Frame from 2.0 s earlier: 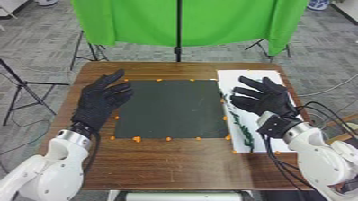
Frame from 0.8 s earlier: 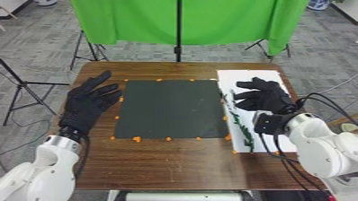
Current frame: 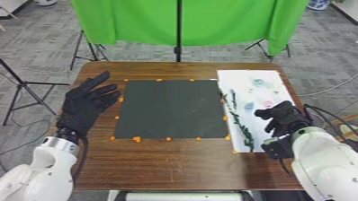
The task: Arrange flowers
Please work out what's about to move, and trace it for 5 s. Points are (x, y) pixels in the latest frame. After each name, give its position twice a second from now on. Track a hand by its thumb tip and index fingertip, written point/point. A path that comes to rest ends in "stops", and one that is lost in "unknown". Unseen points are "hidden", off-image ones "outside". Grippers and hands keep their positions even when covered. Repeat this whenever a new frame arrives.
dark green fern sprig: (246, 135) (246, 135) (246, 135) (246, 135) (244, 135) (244, 135) (235, 130) (203, 120) (171, 110) (156, 110) (152, 116)
left hand: (109, 74)/(116, 87) (107, 76)/(116, 89) (110, 78)/(117, 90) (109, 76)/(116, 88) (108, 75)/(115, 88) (105, 75)/(113, 88) (103, 69)/(111, 82) (103, 54)/(111, 68) (102, 39)/(111, 54) (108, 26)/(118, 44) (116, 18)/(125, 37)
right hand: (256, 113)/(263, 117) (252, 131)/(265, 129) (246, 139)/(255, 138) (242, 141)/(250, 138) (238, 142)/(243, 138) (239, 143)/(243, 139) (232, 137)/(236, 133) (200, 121)/(203, 117) (167, 106)/(170, 101) (154, 107)/(156, 101) (151, 114)/(153, 109)

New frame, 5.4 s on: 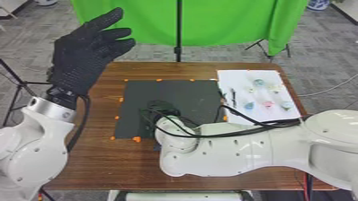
olive green branched sprig with buds: hidden hidden hidden hidden hidden hidden (290, 133) (290, 133) (290, 133) (290, 133) (299, 132)
left hand: (121, 11)/(130, 32) (121, 11)/(130, 31) (118, 11)/(127, 31) (93, 24)/(103, 43) (66, 58)/(77, 74) (64, 71)/(75, 86) (65, 76)/(76, 91) (69, 78)/(79, 92) (72, 79)/(82, 93) stops
right hand: (149, 121)/(150, 116) (145, 122)/(146, 117) (138, 125)/(142, 118) (144, 105)/(151, 98) (181, 71)/(196, 70) (267, 72)/(279, 84) (291, 134)/(306, 136) (297, 148)/(311, 147) (291, 144)/(307, 143) (287, 139)/(300, 140) (290, 139)/(295, 137)

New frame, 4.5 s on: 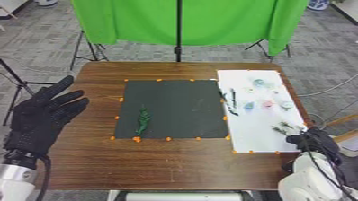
olive green branched sprig with buds: (290, 133) (299, 132) (290, 133) (266, 127) (219, 114) (178, 100) (167, 108) (161, 116) (163, 122) stops
left hand: (73, 78)/(83, 93) (73, 79)/(83, 93) (74, 79)/(83, 93) (74, 77)/(83, 91) (74, 71)/(84, 86) (81, 64)/(90, 79) (90, 56)/(99, 72) (97, 51)/(105, 67) (96, 51)/(104, 67) (93, 53)/(102, 69) (93, 53)/(101, 69)
right hand: (287, 139)/(300, 140) (290, 139)/(295, 137) (287, 137)/(292, 136) (272, 132)/(278, 130) (228, 117)/(232, 113) (187, 102)/(191, 98) (175, 109)/(178, 104) (166, 114)/(170, 109) (164, 110)/(170, 105) (175, 99)/(187, 96) (175, 115)/(186, 111)

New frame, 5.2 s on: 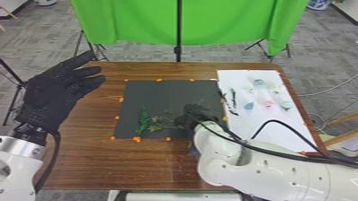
olive green branched sprig with buds: (164, 122) (156, 120) (155, 121) (158, 120) (160, 120) (162, 119) (164, 119) stops
right hand: (175, 121)/(185, 117) (163, 129)/(170, 122) (157, 129)/(167, 121) (156, 125)/(163, 117) (154, 121)/(158, 113) (152, 117)/(156, 110) (150, 114)/(155, 107) (164, 116)/(173, 110) (176, 122)/(184, 117) (171, 129)/(179, 123) (170, 131)/(179, 123)

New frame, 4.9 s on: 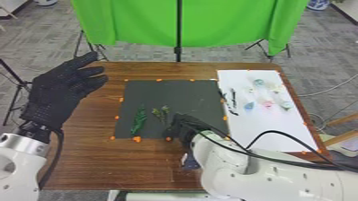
dark forked leafy sprig: (229, 102) (229, 102) (229, 102) (229, 102) (228, 102) (226, 100) (224, 96) (229, 89) (221, 85) (205, 111) (201, 120)
left hand: (97, 54)/(104, 69) (91, 61)/(98, 75) (89, 65)/(96, 79) (91, 66)/(99, 80) (92, 66)/(100, 80) (93, 65)/(101, 79) (93, 65)/(101, 79) (92, 67)/(100, 81) (93, 69)/(100, 83) (94, 70)/(102, 84) (95, 71)/(102, 84)
right hand: (164, 134)/(172, 126) (194, 117)/(204, 112) (218, 106)/(229, 103) (226, 105)/(236, 102) (226, 104)/(233, 100) (222, 102)/(227, 98) (222, 100)/(227, 96) (230, 94)/(235, 91) (225, 93)/(230, 90) (212, 116)/(216, 113) (202, 126)/(205, 121)

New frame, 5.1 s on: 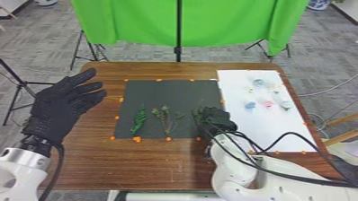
dark forked leafy sprig: (200, 121) (194, 122) (192, 122) (192, 122) (192, 122) (192, 122) (192, 122) (192, 122) (192, 122) hidden hidden
left hand: (95, 71)/(102, 84) (96, 72)/(103, 85) (95, 73)/(102, 87) (94, 74)/(101, 88) (94, 74)/(102, 88) (95, 74)/(102, 87) (95, 75)/(102, 88) (92, 72)/(100, 85) (88, 61)/(97, 75) (87, 46)/(97, 62) (86, 32)/(97, 49)
right hand: (200, 127)/(203, 121) (194, 125)/(201, 118) (207, 111)/(217, 107) (226, 111)/(237, 107) (239, 115)/(248, 109) (244, 114)/(249, 108) (244, 109)/(249, 104) (226, 102)/(230, 98) (188, 103)/(192, 97) (159, 109)/(162, 103) (130, 116)/(132, 109)

